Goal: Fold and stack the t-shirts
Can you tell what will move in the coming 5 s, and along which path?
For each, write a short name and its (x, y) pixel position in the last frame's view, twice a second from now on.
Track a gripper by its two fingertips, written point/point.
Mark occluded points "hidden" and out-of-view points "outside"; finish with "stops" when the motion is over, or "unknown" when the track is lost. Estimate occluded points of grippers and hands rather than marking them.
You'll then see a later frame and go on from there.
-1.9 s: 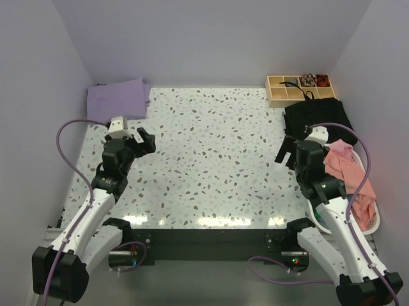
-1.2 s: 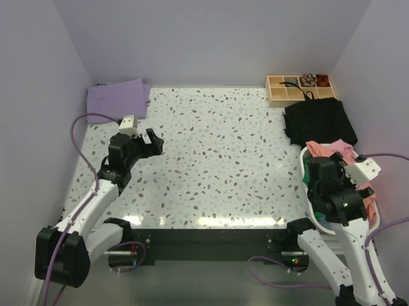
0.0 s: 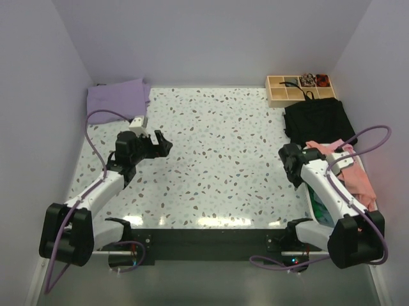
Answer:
blue t-shirt: (329, 205) (329, 203) (331, 201) (332, 200) hidden hidden hidden hidden (317, 185) (318, 183) (327, 171)
white laundry basket: (340, 189) (340, 189) (340, 189) (340, 189) (340, 189) (340, 189) (339, 189) (337, 188) (334, 188) stops
salmon pink t-shirt: (350, 180) (350, 180) (350, 180) (350, 180) (350, 180) (349, 180) (348, 180) (347, 179) (345, 179) (344, 178) (339, 183)
green t-shirt: (316, 189) (316, 189) (316, 189) (316, 189) (316, 189) (316, 189) (316, 189) (314, 188) (312, 188) (311, 186) (307, 178)
robot's left gripper: (153, 144)/(171, 144) (157, 145)/(175, 145) (162, 148)/(178, 147) (165, 149)/(181, 148) (168, 151)/(183, 151) (169, 150)/(184, 149) (170, 150)/(184, 149) (171, 152)/(185, 150) stops
robot's right gripper: (335, 177)/(336, 179) (335, 172)/(345, 189) (344, 173)/(345, 176) (334, 166)/(344, 180) (322, 168)/(332, 182) (320, 179)/(320, 179) (325, 146)/(325, 146) (333, 161)/(338, 166) (310, 160)/(323, 171) (310, 143)/(310, 143) (343, 115)/(343, 115)

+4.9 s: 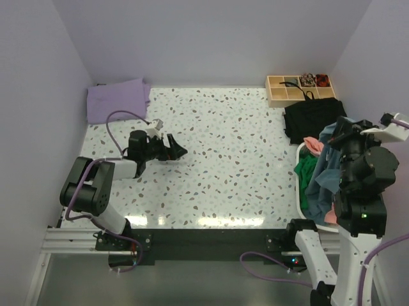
blue t-shirt: (327, 173) (332, 154) (332, 127) (310, 138) (282, 160) (263, 173) (262, 172) (259, 169) (249, 162) (239, 155) (229, 153)
white laundry basket: (332, 187) (331, 187) (331, 187) (331, 187) (331, 187) (330, 187) (330, 187) (327, 187) (317, 184) (308, 181) (303, 180)
salmon pink t-shirt: (339, 183) (337, 185) (338, 185) (338, 184) (338, 183) (337, 182) (337, 182) (334, 181) (324, 178) (314, 176) (309, 174)
green t-shirt: (307, 178) (306, 176) (307, 182) (308, 184) (308, 185) (308, 186) (308, 186) (305, 185) (296, 182) (287, 178) (284, 175)
robot's left gripper: (173, 150)/(187, 151) (174, 151)/(187, 151) (176, 152)/(188, 152) (171, 144)/(185, 145) (171, 141)/(185, 143) (174, 145)/(187, 147) (237, 158)/(241, 167) (243, 158)/(254, 163) (199, 144)/(217, 144) (191, 143)/(209, 142) (184, 143)/(201, 142)
robot's right gripper: (342, 116)/(342, 116) (355, 87)/(355, 87) (364, 46)/(364, 46) (282, 58)/(282, 58) (218, 148)/(218, 148) (218, 142)/(234, 139) (273, 160)/(290, 166) (282, 166)/(300, 174) (280, 171)/(299, 178) (257, 182)/(273, 185) (267, 187)/(270, 188)

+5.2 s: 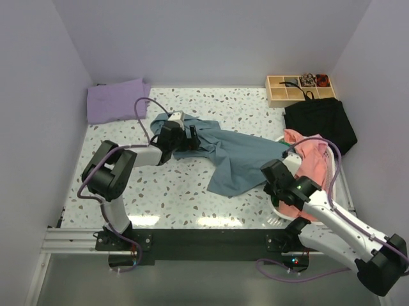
blue t-shirt: (226, 153) (205, 156) stops
white laundry basket: (303, 179) (318, 179) (324, 182) (324, 183) (327, 185) (328, 185) (333, 186) (335, 187) stops
salmon pink t-shirt: (307, 174) (328, 171) (336, 177) (332, 179) (333, 182) (334, 182) (337, 183) (338, 184) stops
green t-shirt: (283, 173) (298, 167) (303, 178) (305, 180) (307, 182) (308, 184) (313, 187) (314, 187) stops
robot's left gripper: (180, 143)/(198, 142) (163, 146)/(181, 144) (163, 149)/(181, 147) (163, 149)/(181, 147) (164, 149)/(182, 148) (164, 149)/(182, 148) (166, 148)/(184, 147) (168, 147)/(185, 146) (168, 146)/(185, 147) (168, 146)/(185, 147) (167, 150)/(185, 149)
robot's right gripper: (269, 186)/(271, 187) (285, 186)/(287, 188) (288, 178)/(298, 185) (268, 178)/(278, 182) (290, 181)/(297, 192) (270, 177)/(283, 185) (281, 191)/(293, 206) (287, 182)/(302, 202) (284, 190)/(298, 209) (275, 182)/(294, 197) (226, 163)/(248, 163)

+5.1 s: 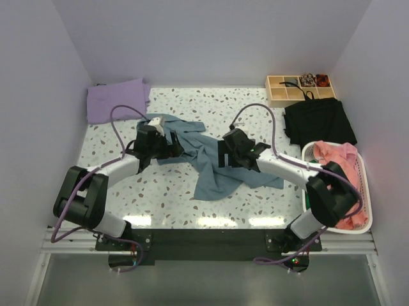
blue t-shirt: (207, 157) (203, 168) (199, 182) (197, 189) (197, 190) (197, 190) (197, 190) (202, 185) (209, 181) (211, 177) (213, 168)
robot's left gripper: (165, 151)/(183, 149) (170, 139)/(187, 136) (196, 135)/(213, 138) (175, 128)/(192, 128) (175, 165)/(193, 165) (173, 171)/(191, 168) (177, 175)/(194, 173) (184, 173)/(200, 172) (191, 172)/(206, 175) (204, 176)/(204, 176) (179, 112)/(179, 112)
robot's right gripper: (222, 162)/(243, 161) (218, 169)/(237, 166) (173, 218)/(190, 204) (210, 188)/(233, 181) (221, 134)/(242, 132) (222, 116)/(240, 114) (223, 125)/(233, 124) (243, 121)/(243, 121) (252, 110)/(253, 110) (260, 110)/(261, 110) (272, 126)/(272, 126)

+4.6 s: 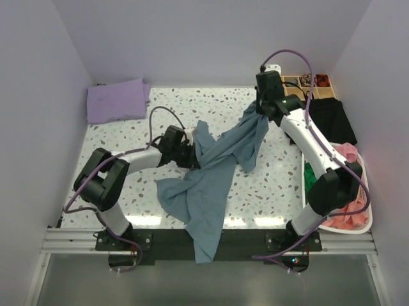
blue t-shirt: (212, 175) (213, 165) (206, 178) (204, 178) (202, 178) (207, 173) (204, 161) (205, 166) (209, 170) stops
robot's left gripper: (199, 167)/(199, 167) (180, 113)/(181, 113) (175, 199)/(181, 200) (166, 159)/(187, 160) (151, 167)/(171, 164) (162, 166)/(164, 165) (153, 128)/(156, 128) (156, 168)/(165, 166) (146, 159)/(164, 154) (145, 156)/(163, 151) (143, 155)/(161, 150)
robot's right gripper: (266, 106)/(266, 106) (266, 151)/(266, 151) (256, 184)/(266, 184) (243, 162)/(253, 162) (229, 164)/(236, 164) (237, 154)/(237, 153) (249, 156)/(249, 156) (229, 188)/(242, 183) (200, 158)/(210, 153) (203, 153)/(210, 150) (190, 144)/(197, 141)

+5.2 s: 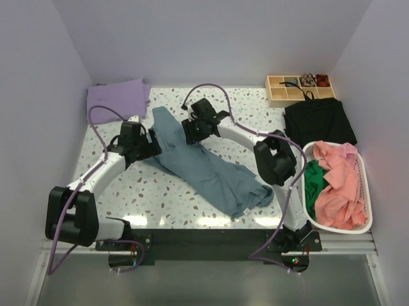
blue t-shirt: (209, 170) (209, 170) (209, 170) (212, 162) (219, 157) stops
robot's left gripper: (143, 155)/(160, 150) (143, 156)/(161, 150) (144, 156)/(161, 150) (145, 155)/(162, 149) (150, 133)/(167, 127) (159, 121)/(175, 115) (163, 127)/(177, 121) (167, 129)/(177, 121) (169, 130)/(178, 122) (171, 127)/(176, 122) (170, 117)/(170, 117)
robot's right gripper: (188, 142)/(195, 139) (192, 142)/(197, 140) (196, 143)/(196, 143) (234, 112)/(234, 112) (278, 114)/(279, 114) (288, 108)/(288, 108) (286, 108)/(286, 108) (283, 108)/(283, 108) stops

